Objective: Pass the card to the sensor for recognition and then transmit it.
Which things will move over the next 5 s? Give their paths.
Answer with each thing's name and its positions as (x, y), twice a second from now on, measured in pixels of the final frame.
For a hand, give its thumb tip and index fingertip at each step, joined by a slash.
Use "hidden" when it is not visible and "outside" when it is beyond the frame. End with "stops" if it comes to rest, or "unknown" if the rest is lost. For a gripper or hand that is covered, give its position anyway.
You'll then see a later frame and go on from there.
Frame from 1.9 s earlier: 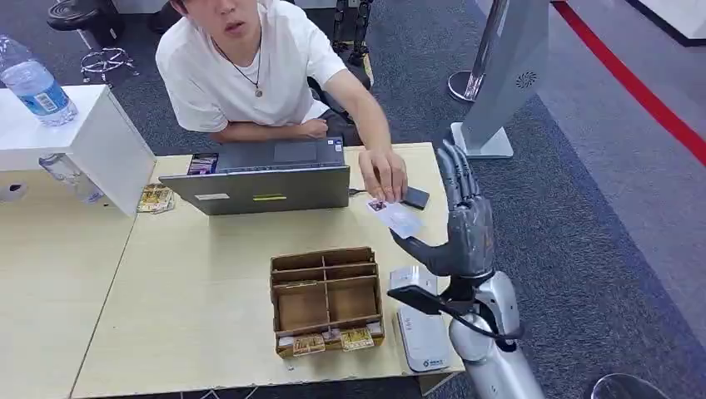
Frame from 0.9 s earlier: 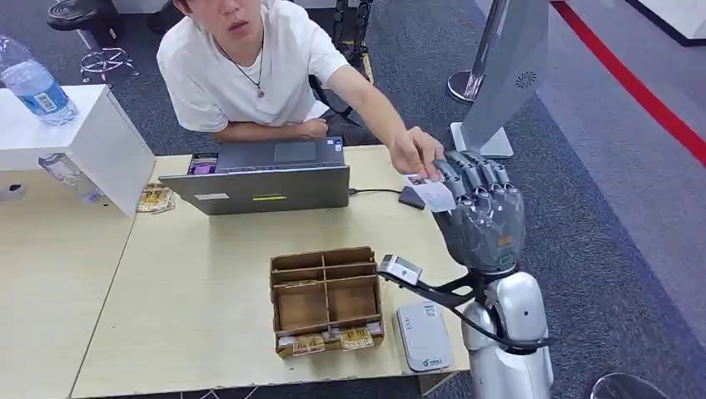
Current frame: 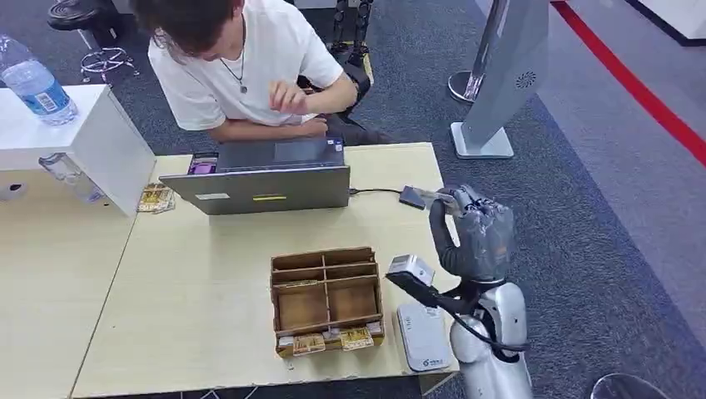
white ID card: (434, 197) (424, 220) (415, 244) (425, 265) (434, 287) (441, 307) (435, 318) (433, 316) (434, 305) (434, 293) (435, 271)
robot hand: (437, 203)/(441, 193) (428, 224)/(431, 212) (419, 246)/(421, 231) (429, 267)/(431, 254) (440, 289)/(441, 277) (447, 308)/(448, 297) (441, 318)/(446, 303) (439, 316)/(443, 300) (438, 305)/(441, 291) (437, 295)/(439, 283) (436, 274)/(437, 262)
human hand on the right: (282, 107)/(274, 107) (253, 121)/(242, 124) (224, 134)/(210, 141) (224, 136)/(211, 145) (223, 138)/(213, 150) (223, 139)/(214, 154) (221, 140)/(211, 158) stops

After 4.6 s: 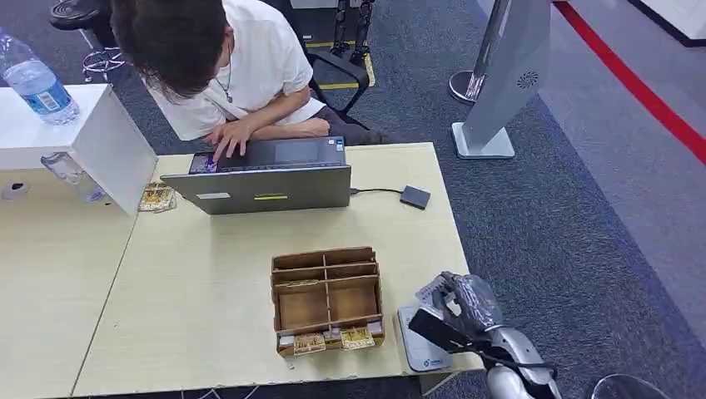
white ID card: (435, 291) (435, 266) (422, 233) (413, 192) (403, 173) (326, 153) (250, 137) (243, 145) (240, 150) stops
robot hand: (437, 293)/(439, 281) (436, 269)/(437, 257) (423, 236)/(424, 224) (413, 197)/(415, 184) (402, 182)/(403, 166) (394, 195)/(399, 152) (387, 219)/(395, 149) (378, 269)/(386, 195) (371, 299)/(371, 225) (367, 299)/(357, 232) (365, 297)/(351, 239)
human hand on the right: (223, 141)/(213, 163) (223, 140)/(212, 160) (250, 125)/(254, 141) (344, 139)/(369, 164) (379, 164)/(397, 166) (318, 150)/(330, 151) (251, 132)/(261, 139) (237, 138)/(251, 144) (234, 142)/(244, 151) stops

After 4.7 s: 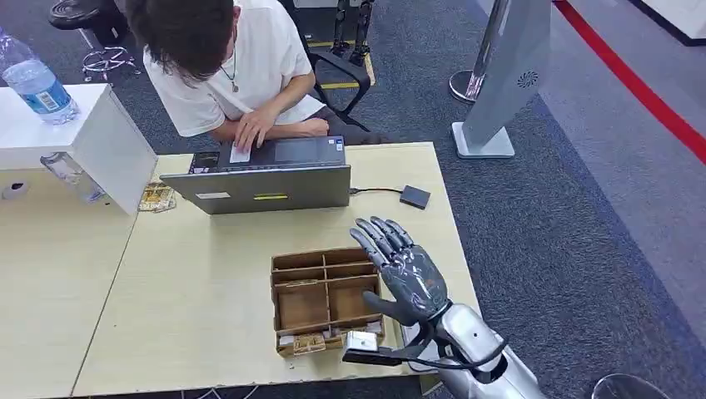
gold patterned card: (351, 278) (351, 278) (351, 278) (351, 278) (351, 278) (351, 277) (351, 277) (346, 261) (349, 229) (352, 196) (320, 170)
robot hand: (365, 295)/(352, 230) (365, 297)/(350, 245) (365, 299)/(349, 255) (365, 297)/(351, 259) (364, 290)/(352, 262) (361, 285)/(353, 264) (357, 280)/(354, 266) (357, 271)/(352, 258) (360, 239)/(357, 225) (363, 207)/(363, 193) (372, 203)/(383, 172)
human hand on the right: (236, 142)/(240, 152) (236, 142)/(240, 152) (243, 138)/(248, 148) (265, 133)/(275, 145) (281, 132)/(295, 148) (279, 127)/(290, 139) (277, 122)/(284, 130) (280, 117)/(290, 120) (302, 144)/(317, 142) (323, 172)/(344, 163) (303, 168)/(322, 161)

